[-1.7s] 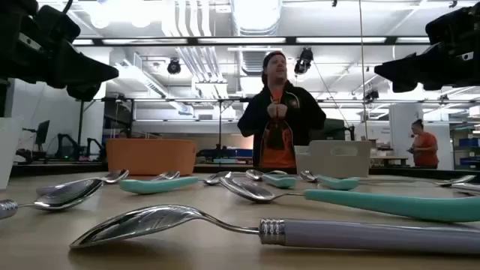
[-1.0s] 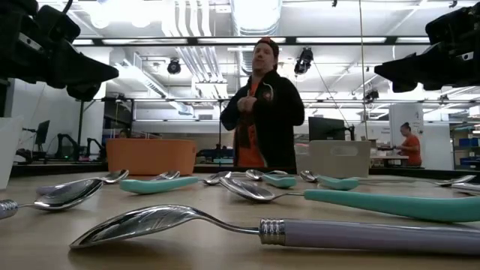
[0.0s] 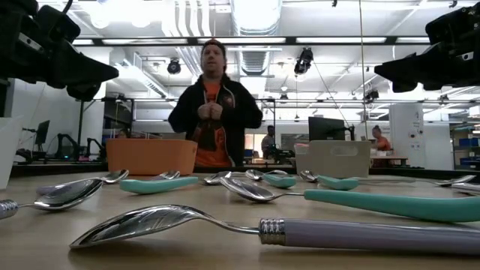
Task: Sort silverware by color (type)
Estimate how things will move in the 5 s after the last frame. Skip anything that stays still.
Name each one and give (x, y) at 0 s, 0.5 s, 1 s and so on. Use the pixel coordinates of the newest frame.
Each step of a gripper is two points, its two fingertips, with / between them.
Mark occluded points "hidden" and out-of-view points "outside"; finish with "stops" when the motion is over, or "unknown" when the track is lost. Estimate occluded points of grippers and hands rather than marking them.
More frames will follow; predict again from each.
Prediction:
robot's left gripper: (117, 74)/(117, 74) (117, 74)/(117, 74) (117, 74)/(117, 74) (117, 74)/(117, 74) (117, 74)/(117, 74) (117, 74)/(117, 74) (119, 29)/(119, 29) outside outside stops
robot's right gripper: (380, 84)/(374, 86) (380, 84)/(374, 86) (380, 84)/(374, 86) (380, 84)/(374, 86) (380, 84)/(374, 86) (380, 84)/(374, 86) (377, 63)/(372, 67) (372, 40)/(368, 49) (353, 27)/(350, 37) (335, 56)/(336, 66) (330, 85)/(333, 93)

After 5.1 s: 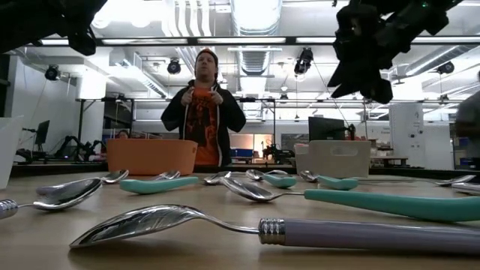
teal-handled spoon: (331, 181) (331, 181) (331, 181) (331, 181) (331, 181) (331, 181) (331, 181) (333, 181) (336, 181) (336, 173) (309, 123)
robot's right gripper: (328, 88)/(331, 96) (326, 115)/(331, 121) (327, 133)/(332, 139) (306, 137)/(312, 144) (300, 156)/(308, 161) (316, 169)/(324, 171) (317, 180)/(331, 181) (319, 193)/(333, 192) (323, 193)/(325, 193) (319, 181)/(322, 181) (294, 123)/(296, 124)

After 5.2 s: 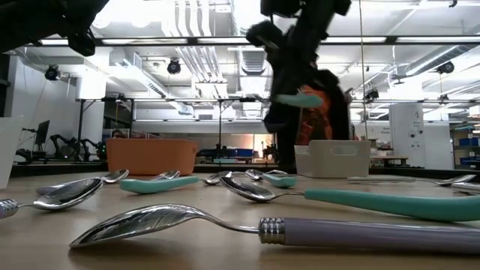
teal-handled spoon: (292, 100) (288, 95) (302, 111) (316, 127) (330, 143) (331, 143) (331, 144) (333, 143) (334, 142) hidden hidden
robot's right gripper: (271, 101)/(273, 102) (281, 100)/(283, 101) (320, 123)/(322, 123) (321, 143)/(323, 144) (325, 150)/(326, 150) (326, 150)/(328, 150) (324, 150)/(327, 150) (321, 148)/(323, 149) (319, 147)/(321, 148) (324, 150)/(326, 150) (322, 150)/(326, 150)

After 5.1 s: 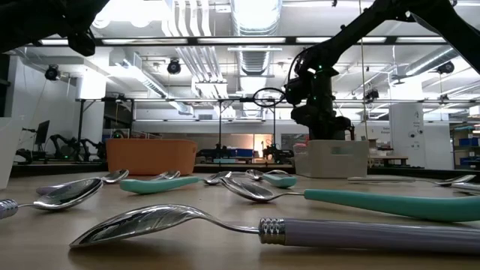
robot's left gripper: outside (117, 5)/(117, 5) (149, 59)/(149, 59) (142, 107)/(142, 107) (133, 127)/(133, 127) (109, 167)/(109, 167) (101, 171)/(104, 171) (102, 171)/(114, 172) (101, 182)/(114, 183) (99, 190)/(111, 192) (108, 189)/(112, 190)
robot's right gripper: (322, 149)/(326, 150) (301, 126)/(303, 127) (300, 84)/(300, 87) (317, 94)/(316, 96) (316, 94)/(315, 96) stops

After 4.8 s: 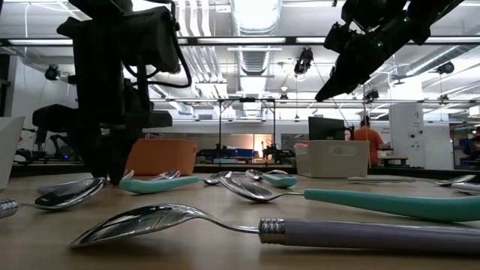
purple-handled spoon: (85, 183) (97, 180) (122, 181) (135, 182) (135, 182) (135, 182) (133, 182) (126, 181) stops
silver spoon: (165, 177) (165, 177) (166, 177) (167, 177) (167, 177) (167, 177) (160, 177) (148, 176) stops
robot's left gripper: (103, 190)/(113, 191) (114, 188)/(114, 188) (153, 140)/(153, 140) (158, 114)/(158, 114) (133, 162)/(139, 162) (136, 178)/(155, 179) (133, 177)/(150, 177) (123, 174)/(137, 175) (112, 170)/(126, 173) (121, 172)/(135, 173) (123, 180)/(137, 182)

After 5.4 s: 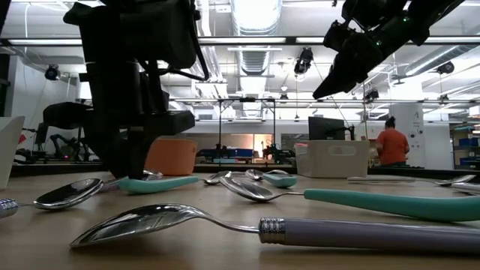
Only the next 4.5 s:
purple-handled spoon: (126, 181) (120, 163) (201, 30) (192, 16) hidden hidden hidden hidden hidden (219, 7)
robot's left gripper: (125, 185)/(131, 186) (133, 161)/(136, 161) (214, 18)/(215, 16) outside outside outside outside outside outside outside
robot's right gripper: (314, 95)/(313, 97) (315, 96)/(314, 98) (308, 84)/(307, 87) (297, 8)/(295, 10) (260, 5)/(260, 5) outside outside outside outside outside

